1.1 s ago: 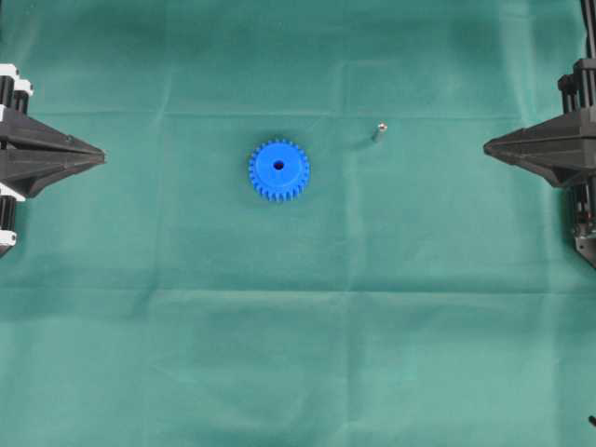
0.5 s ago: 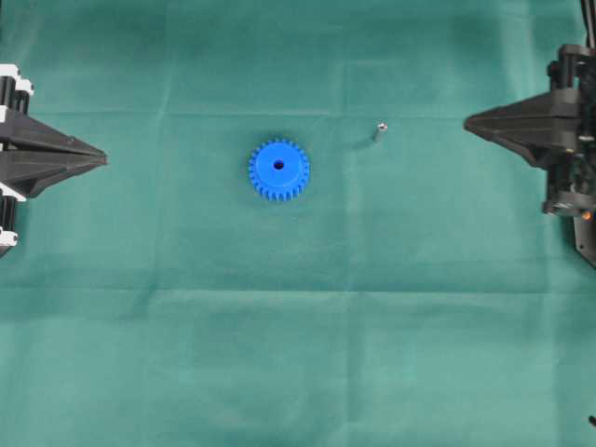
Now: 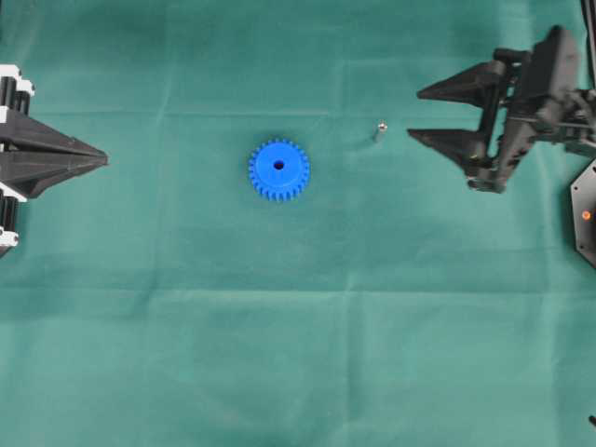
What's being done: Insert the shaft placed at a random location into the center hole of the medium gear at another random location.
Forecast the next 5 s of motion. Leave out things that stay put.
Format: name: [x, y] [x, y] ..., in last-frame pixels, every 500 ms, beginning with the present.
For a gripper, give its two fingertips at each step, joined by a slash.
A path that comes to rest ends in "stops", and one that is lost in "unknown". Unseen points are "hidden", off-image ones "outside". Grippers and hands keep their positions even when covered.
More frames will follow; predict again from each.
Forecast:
small metal shaft: [380, 132] [380, 132] [380, 132] [378, 129] [375, 120] [366, 124] [309, 147] [283, 157] [281, 158] stops
robot's right gripper: [401, 137]/[414, 88] [376, 143]/[391, 99] [370, 143]/[383, 104] [375, 127]/[377, 120] [376, 111]/[379, 103] [366, 118]/[368, 110] [295, 144]/[296, 136] [273, 153]/[275, 145] [272, 157]/[273, 149] stops

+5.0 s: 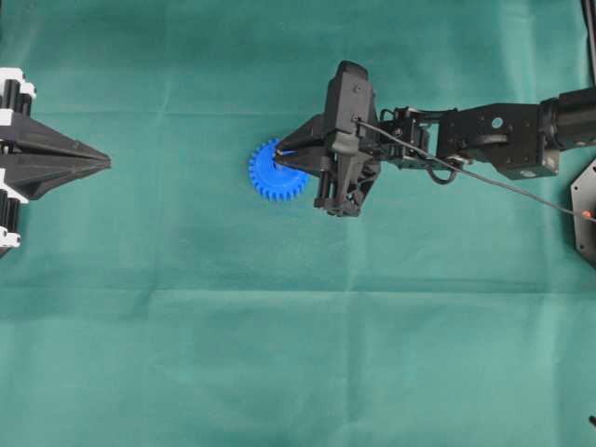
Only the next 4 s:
robot's right gripper: [270, 156]/[271, 148] [267, 154]/[268, 147] [267, 154]/[268, 146] [271, 163]/[272, 155] [272, 165]/[273, 157] [271, 167]/[273, 155] [263, 180]/[270, 131] [280, 165]/[288, 112] [344, 163]/[351, 107]

